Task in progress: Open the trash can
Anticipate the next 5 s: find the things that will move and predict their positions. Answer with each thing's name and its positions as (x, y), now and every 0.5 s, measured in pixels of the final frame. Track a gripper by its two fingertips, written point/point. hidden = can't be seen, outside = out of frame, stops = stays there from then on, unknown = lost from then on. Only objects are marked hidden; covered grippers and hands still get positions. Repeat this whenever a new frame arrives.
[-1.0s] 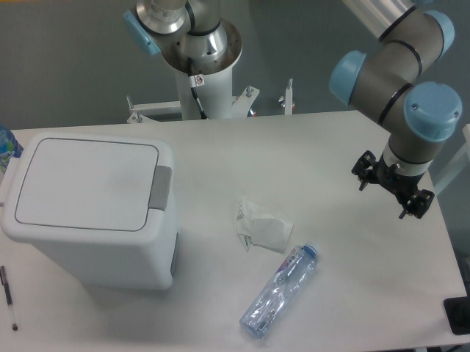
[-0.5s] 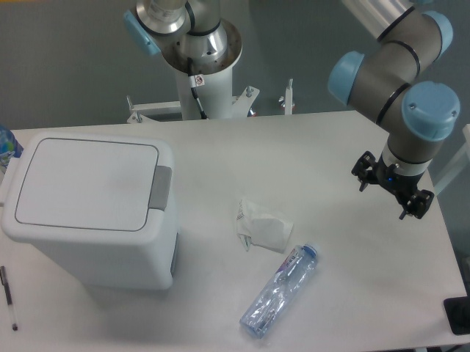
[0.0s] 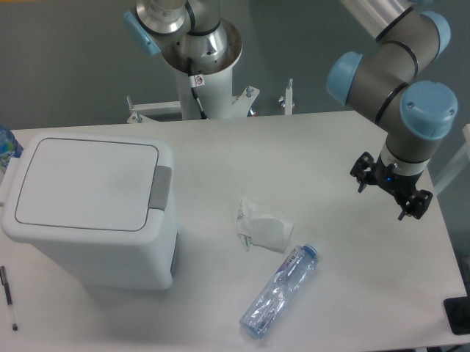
white trash can lid: (87, 184) (87, 184) (87, 184) (87, 184) (87, 184) (87, 184) (87, 184) (87, 184) (50, 166) (21, 152) (21, 152)
gripper: (401, 215)/(364, 190) (394, 215)/(353, 195) (357, 226)/(312, 211) (334, 218)/(287, 204) (298, 212)/(250, 198) (258, 207)/(208, 193) (221, 207)/(169, 190) (218, 203)/(168, 188) (219, 205)/(168, 191) (219, 205)/(169, 190) (264, 194)/(212, 182)

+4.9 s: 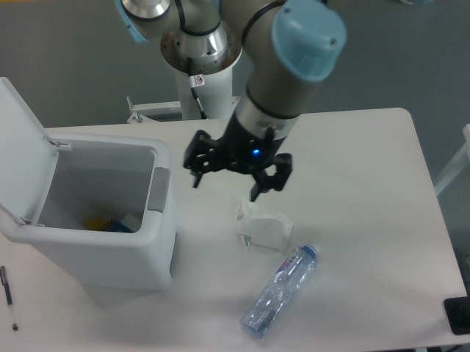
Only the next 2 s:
gripper: (250, 194)/(198, 181) (338, 205)/(285, 193) (393, 223)/(348, 203) (411, 231)/(369, 209) (413, 224)/(374, 197)

